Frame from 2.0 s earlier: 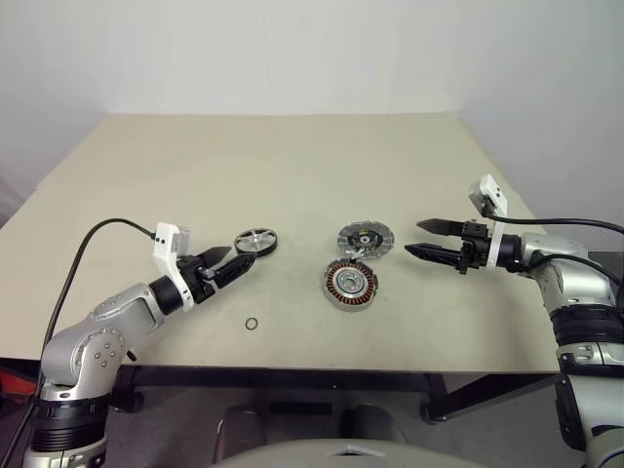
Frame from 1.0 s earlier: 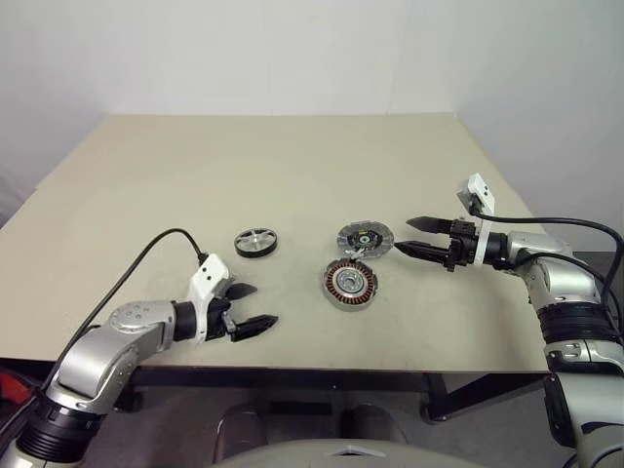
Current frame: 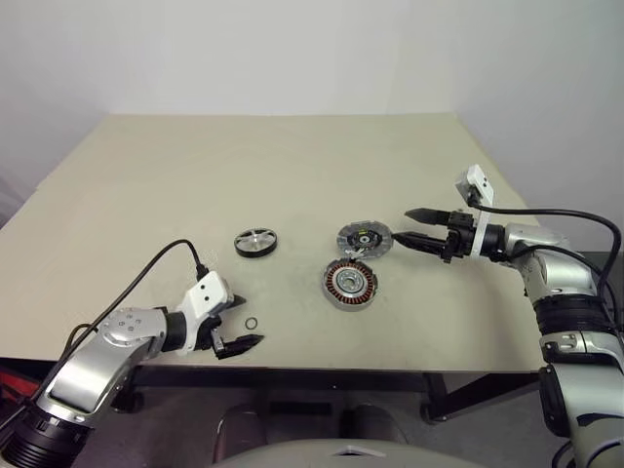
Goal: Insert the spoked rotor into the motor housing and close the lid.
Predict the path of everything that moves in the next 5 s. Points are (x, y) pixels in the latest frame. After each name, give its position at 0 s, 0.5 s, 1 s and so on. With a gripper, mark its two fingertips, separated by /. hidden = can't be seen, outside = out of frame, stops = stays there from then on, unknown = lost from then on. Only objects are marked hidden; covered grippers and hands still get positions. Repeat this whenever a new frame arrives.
small metal ring: (252, 324) (252, 324) (252, 324) (252, 324) (252, 324) (252, 324) (252, 324) (252, 324) (252, 322) (262, 300) (275, 264)
left gripper: (247, 300)/(264, 336) (247, 303)/(265, 341) (249, 304)/(267, 342) (250, 305)/(269, 343) (252, 306)/(271, 344) (252, 306)/(271, 344) (251, 306)/(271, 344) (251, 309)/(267, 334) (255, 313)/(263, 326) (264, 292)/(271, 302) (275, 258)/(284, 267)
right gripper: (404, 214)/(391, 235) (404, 209)/(391, 231) (403, 202)/(390, 225) (403, 202)/(389, 225) (402, 202)/(389, 225) (403, 201)/(390, 224) (404, 201)/(391, 222) (404, 199)/(391, 221) (405, 197)/(391, 219) stops

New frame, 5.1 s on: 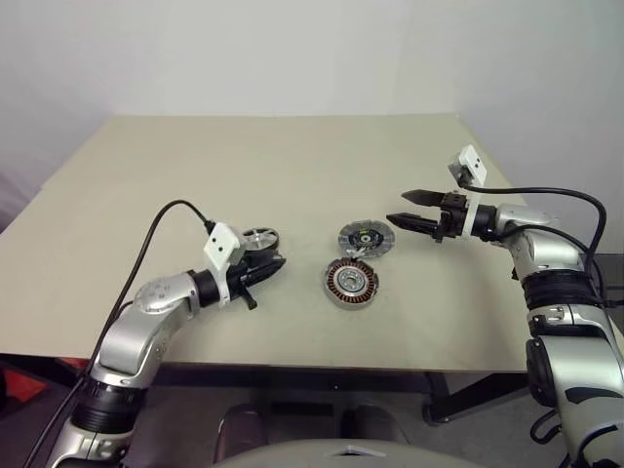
small metal ring: (278, 257) (297, 258) (315, 262) (332, 264) (346, 267) (351, 273) (353, 277) (355, 280) stops
left gripper: (278, 252)/(287, 259) (297, 252)/(304, 261) (315, 255)/(321, 264) (333, 257)/(337, 267) (348, 261)/(350, 271) (351, 265)/(354, 275) (353, 266)/(357, 277) (354, 265)/(360, 279) (355, 261)/(361, 277) (328, 257)/(337, 270) (302, 252)/(313, 263)
right gripper: (401, 195)/(386, 216) (399, 194)/(384, 216) (399, 194)/(382, 216) (399, 193)/(381, 215) (399, 192)/(381, 214) (399, 198)/(382, 219) (400, 204)/(384, 224) (404, 204)/(388, 224) (406, 202)/(389, 223) (402, 199)/(387, 226) (399, 196)/(385, 229)

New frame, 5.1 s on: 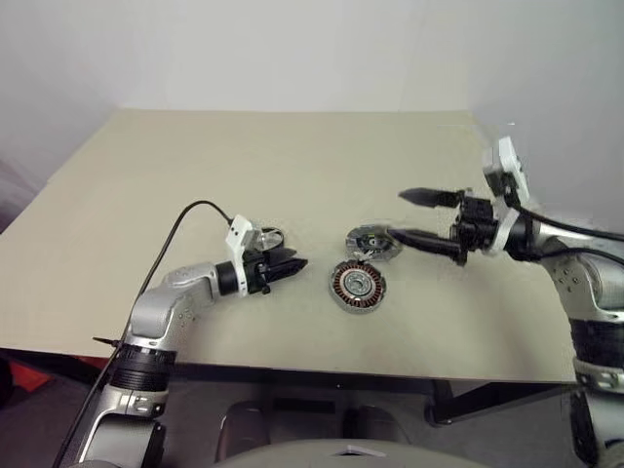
left gripper: (296, 252)/(308, 261) (277, 245)/(289, 253) (271, 243)/(283, 251) (268, 244)/(281, 251) (264, 245)/(278, 252) (262, 245)/(275, 252) (260, 244)/(272, 252) (261, 245)/(273, 252) (262, 247)/(274, 254) (262, 252)/(273, 257) (261, 256)/(274, 261)
right gripper: (398, 195)/(385, 230) (382, 243)/(377, 280) (369, 259)/(365, 283) (365, 270)/(360, 286) (366, 278)/(361, 295) (362, 279)/(358, 296) (362, 278)/(360, 296) (365, 275)/(364, 292) (369, 269)/(368, 288) (371, 269)/(370, 289) (384, 274)/(386, 293)

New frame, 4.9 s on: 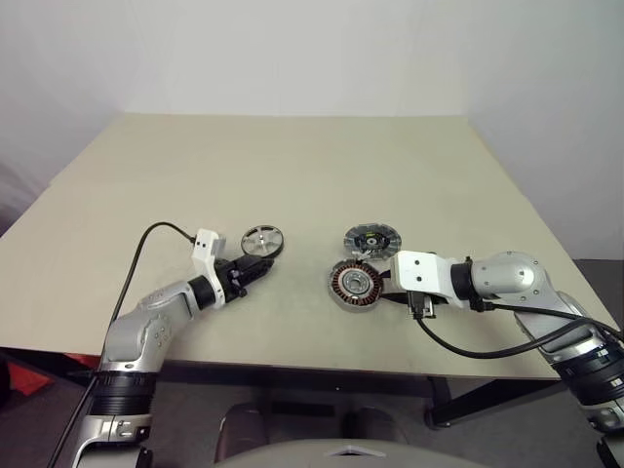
left gripper: (262, 256)/(275, 261) (261, 256)/(274, 261) (261, 256)/(274, 260) (261, 256)/(273, 261) (260, 256)/(273, 261) (268, 253)/(280, 259) (280, 246)/(293, 254) stops
right gripper: (379, 275)/(378, 295) (390, 283)/(394, 303) (396, 292)/(401, 312) (394, 292)/(400, 312) (392, 292)/(398, 312) (387, 280)/(392, 301) (380, 270)/(384, 290) (344, 259)/(347, 278) (327, 256)/(328, 274) (341, 262)/(340, 280) (342, 263)/(342, 281)

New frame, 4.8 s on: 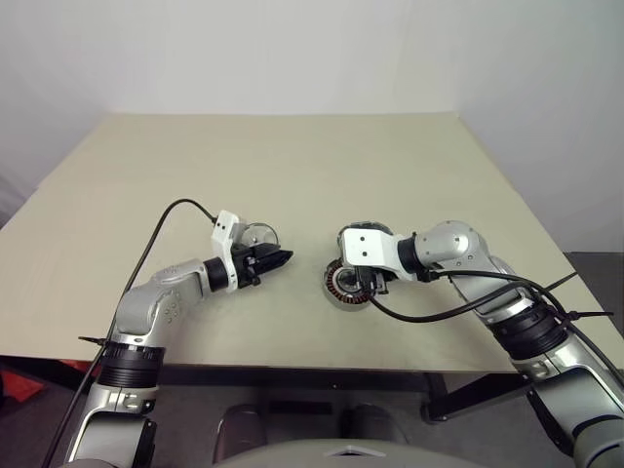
left gripper: (281, 246)/(293, 253) (279, 248)/(292, 254) (277, 249)/(290, 254) (276, 250)/(289, 256) (275, 252)/(288, 257) (275, 253)/(287, 259) (275, 255)/(287, 261) stops
right gripper: (341, 261)/(341, 280) (343, 265)/(342, 284) (342, 267)/(341, 286) (337, 266)/(336, 284) (336, 268)/(336, 287) (342, 270)/(343, 288) (344, 270)/(345, 289) (345, 264)/(346, 283) (344, 271)/(345, 291) stops

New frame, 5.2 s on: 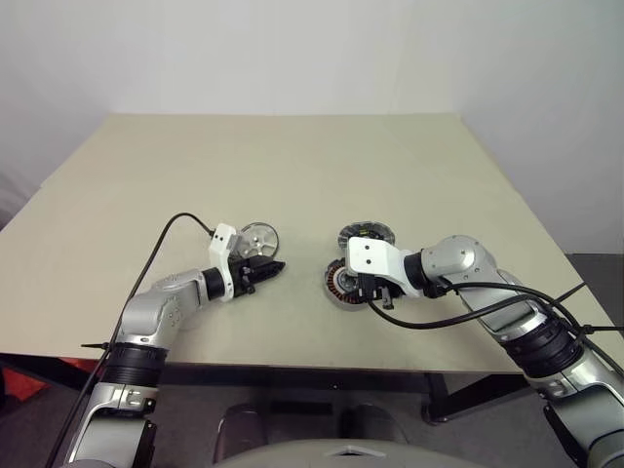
right gripper: (346, 274)/(347, 293) (345, 267)/(345, 288) (343, 268)/(342, 288) (340, 271)/(340, 291) (343, 263)/(343, 282) (339, 253)/(337, 271) (335, 253)/(331, 272) (334, 258)/(331, 278) (329, 256)/(326, 274) (326, 249)/(323, 267) (327, 247)/(324, 263)

